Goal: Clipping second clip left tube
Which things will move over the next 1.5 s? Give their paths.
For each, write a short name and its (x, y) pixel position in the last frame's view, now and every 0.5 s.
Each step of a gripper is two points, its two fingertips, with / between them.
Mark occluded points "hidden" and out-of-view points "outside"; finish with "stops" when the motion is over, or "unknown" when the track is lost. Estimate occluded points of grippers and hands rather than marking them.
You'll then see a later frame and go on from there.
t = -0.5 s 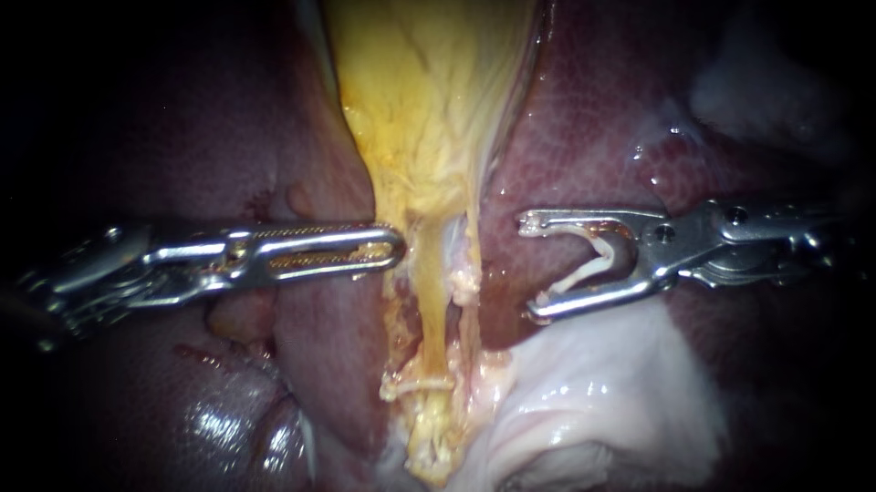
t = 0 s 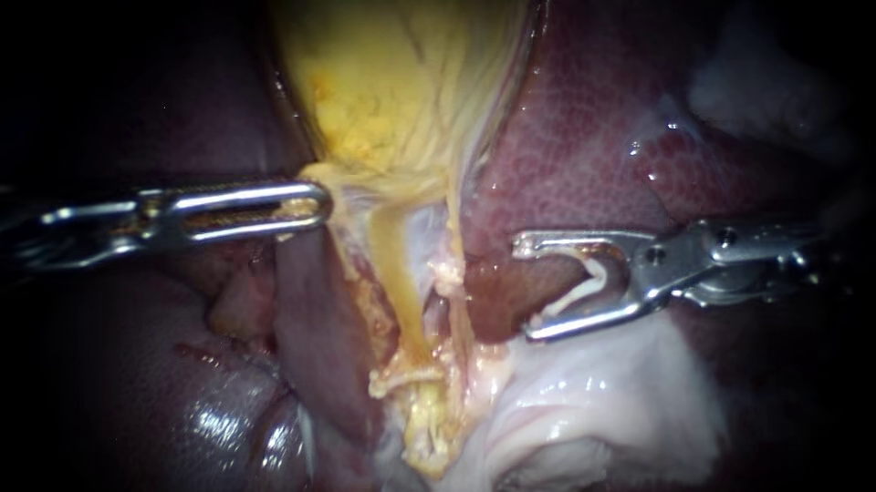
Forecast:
white surgical clip: (575, 282) (476, 351) (446, 371) (427, 383)
left gripper: (330, 204)/(326, 200) (307, 195)/(302, 191) stops
right gripper: (515, 246)/(526, 335) (420, 321)/(434, 398) (401, 337)/(403, 417) (390, 347)/(385, 429)

